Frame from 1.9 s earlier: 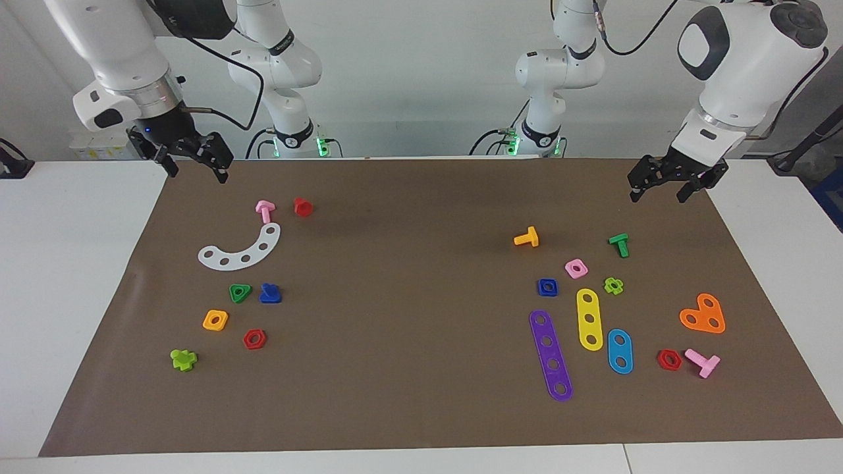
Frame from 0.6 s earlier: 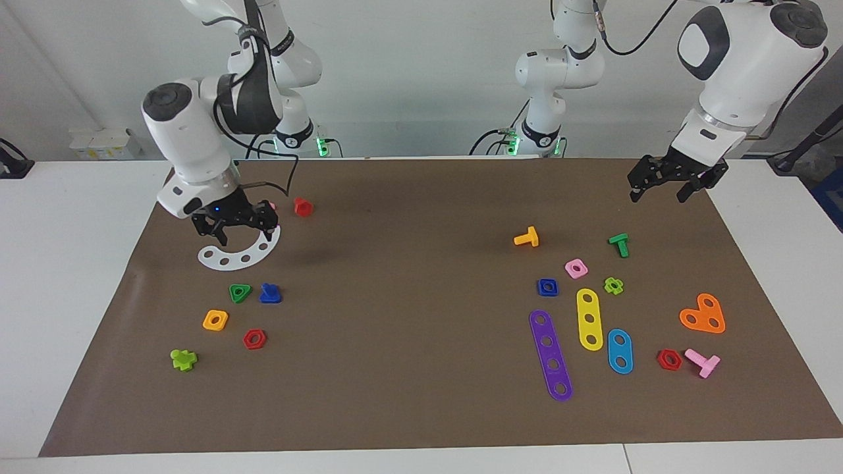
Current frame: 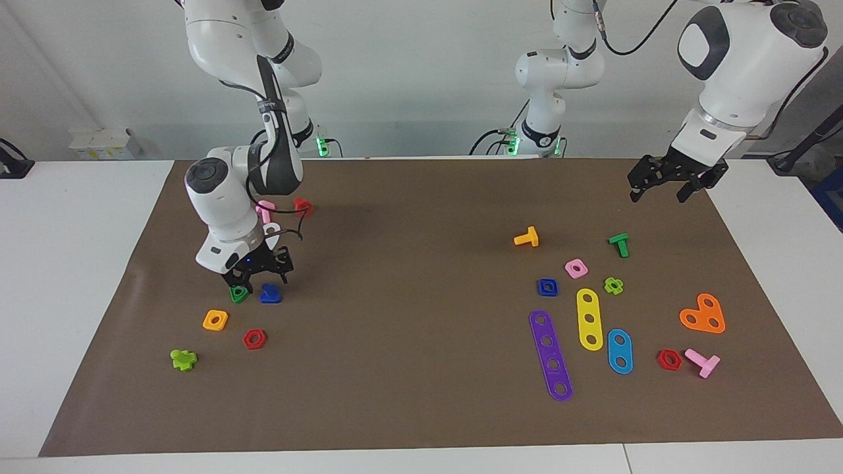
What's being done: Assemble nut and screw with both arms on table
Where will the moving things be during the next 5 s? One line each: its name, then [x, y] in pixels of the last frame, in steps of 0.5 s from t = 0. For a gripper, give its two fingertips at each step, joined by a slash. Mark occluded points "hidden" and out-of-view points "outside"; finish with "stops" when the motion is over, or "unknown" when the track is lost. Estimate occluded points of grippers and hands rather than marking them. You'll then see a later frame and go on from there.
blue screw with triangular head: [270, 294] [270, 294] [270, 294] [270, 296] [292, 288] [367, 273] [417, 277] [431, 286] stops
robot's left gripper: [637, 198]/[681, 197] [637, 198]/[681, 197] [637, 198]/[681, 197] [637, 198]/[681, 197] [635, 198]/[679, 198] [637, 198]/[680, 197] [637, 200]/[681, 200] [595, 221]/[635, 222] [559, 266]/[594, 267] [533, 281]/[563, 283] [534, 285]/[557, 286]
robot's right gripper: [251, 290]/[284, 281] [257, 295]/[279, 288] [261, 296]/[276, 291] [265, 295]/[273, 293] [274, 290]/[282, 288] [369, 268]/[377, 267] [419, 275]/[427, 274] [428, 285]/[436, 285] [405, 282]/[436, 282] [308, 246]/[351, 253] [224, 206]/[268, 213]

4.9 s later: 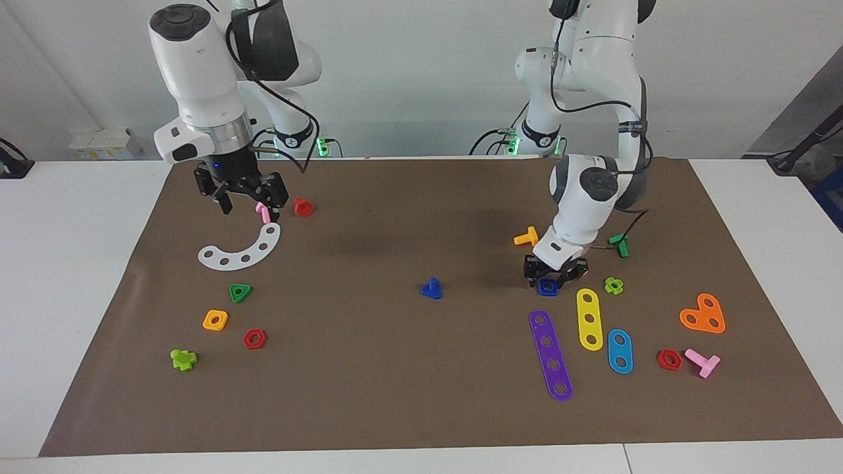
blue square nut: [547, 287] [549, 287] [545, 288] [545, 288] [545, 288] [545, 288] [545, 288] [536, 287] [492, 280] [448, 279] [435, 277]
robot's left gripper: [533, 284]/[558, 286] [536, 285]/[561, 286] [537, 285]/[565, 286] [537, 287]/[563, 287] [535, 287]/[560, 287] [535, 287]/[558, 287] [536, 288]/[554, 288] [534, 288]/[552, 287] [481, 278]/[499, 277] [436, 278]/[454, 276] [423, 276]/[442, 275]
robot's right gripper: [228, 210]/[273, 218] [181, 185]/[225, 192] [158, 174]/[204, 180] [164, 178]/[210, 184] [171, 176]/[217, 182] stops

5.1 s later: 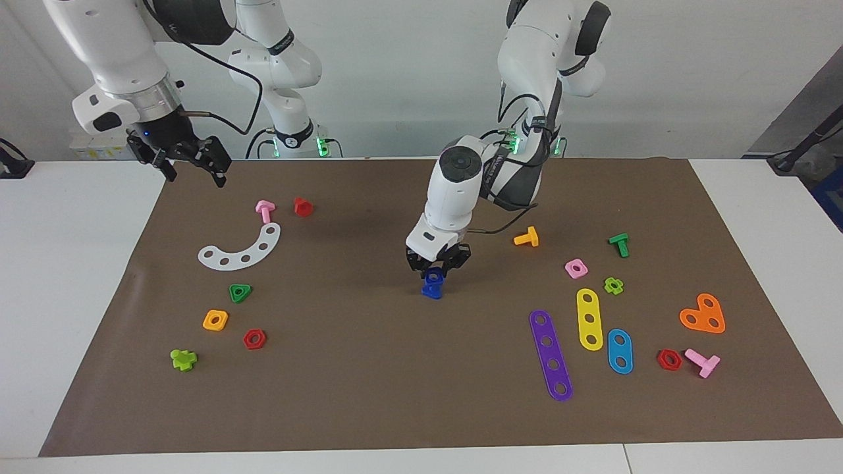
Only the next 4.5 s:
robot's left gripper: [423, 276]/[442, 275] [424, 276]/[442, 275] [422, 276]/[440, 274] [421, 277]/[441, 276] [418, 278]/[451, 274] [488, 286]/[523, 280] [581, 262]/[617, 258] [625, 228]/[662, 225] [631, 198]/[673, 196] [631, 195]/[674, 193]

